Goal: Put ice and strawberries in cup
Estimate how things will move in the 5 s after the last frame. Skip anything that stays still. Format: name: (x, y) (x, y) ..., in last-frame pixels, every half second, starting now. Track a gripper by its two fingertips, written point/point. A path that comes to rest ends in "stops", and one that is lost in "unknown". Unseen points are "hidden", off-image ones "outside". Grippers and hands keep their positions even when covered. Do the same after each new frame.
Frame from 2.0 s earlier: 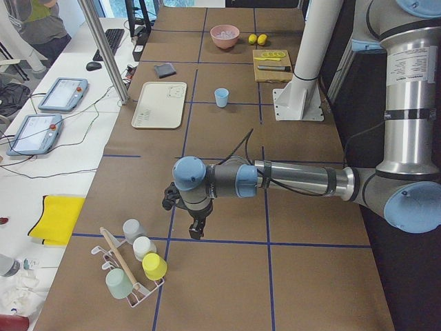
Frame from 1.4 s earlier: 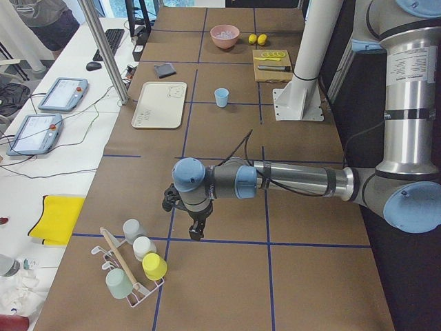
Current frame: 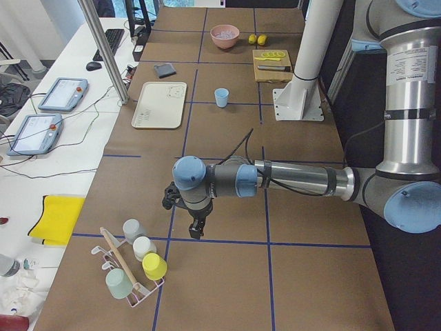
right gripper: outside outside outside (221, 26)/(221, 24) (221, 29)/(221, 27) (221, 33)/(221, 31) stops

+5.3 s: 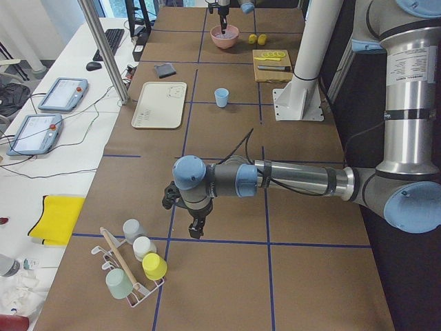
clear ice cube: (223, 34) (222, 25) (219, 24) (217, 28) (220, 47) (222, 66) (222, 76) (222, 85) (221, 91) hidden hidden
right gripper: (224, 34)/(223, 33) (222, 26)/(222, 25) (219, 25)/(219, 24) (217, 28)/(217, 28) (220, 48)/(220, 47) (222, 67)/(222, 66) (222, 77)/(222, 76) (222, 86)/(222, 85) (220, 89)/(220, 87) (217, 81)/(217, 80) (215, 74)/(215, 73)

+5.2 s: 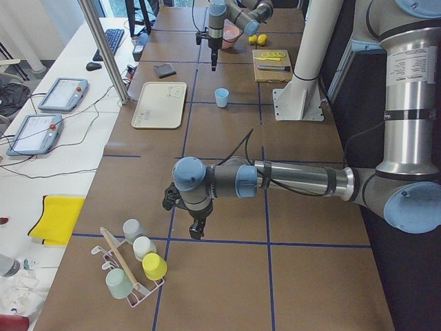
right gripper: (214, 71)/(214, 70) (211, 47)/(211, 45) (214, 34)/(214, 33) (220, 30)/(220, 29) (226, 27)/(225, 25) (227, 33)/(227, 31) stops

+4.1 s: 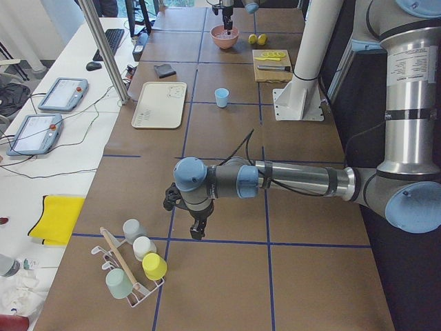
clear ice cube: (229, 35) (229, 35) (229, 35) (228, 31) (227, 27) (226, 24) (225, 36) (223, 47) (222, 62) (223, 78) (223, 86)
right gripper: (229, 35)/(229, 34) (229, 35)/(229, 33) (229, 35)/(229, 33) (228, 31)/(228, 30) (227, 27)/(227, 26) (226, 25)/(226, 24) (225, 36)/(225, 35) (223, 48)/(223, 46) (222, 62)/(222, 61) (223, 79)/(223, 77) (223, 87)/(223, 85)

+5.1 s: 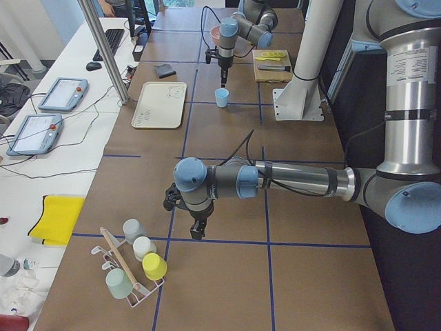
right gripper: (223, 88)/(223, 86) (223, 89)/(223, 88) (222, 86)/(222, 85) (219, 72)/(219, 70) (217, 58)/(217, 56) (220, 41)/(220, 39) (223, 26)/(223, 25) (224, 22)/(224, 20) (223, 25)/(223, 23) (226, 30)/(225, 29) (228, 34)/(227, 33)

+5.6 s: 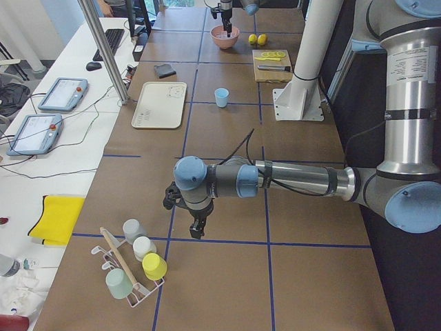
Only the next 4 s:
clear ice cube: (226, 38) (226, 38) (226, 38) (226, 38) (226, 38) (226, 37) (226, 37) (225, 36) (223, 22)
right gripper: (229, 37)/(229, 36) (228, 38)/(228, 37) (227, 39)/(227, 37) (226, 39)/(226, 37) (226, 39)/(226, 37) (226, 38)/(226, 37) (226, 37)/(226, 36) (225, 37)/(225, 35) (223, 23)/(223, 22)

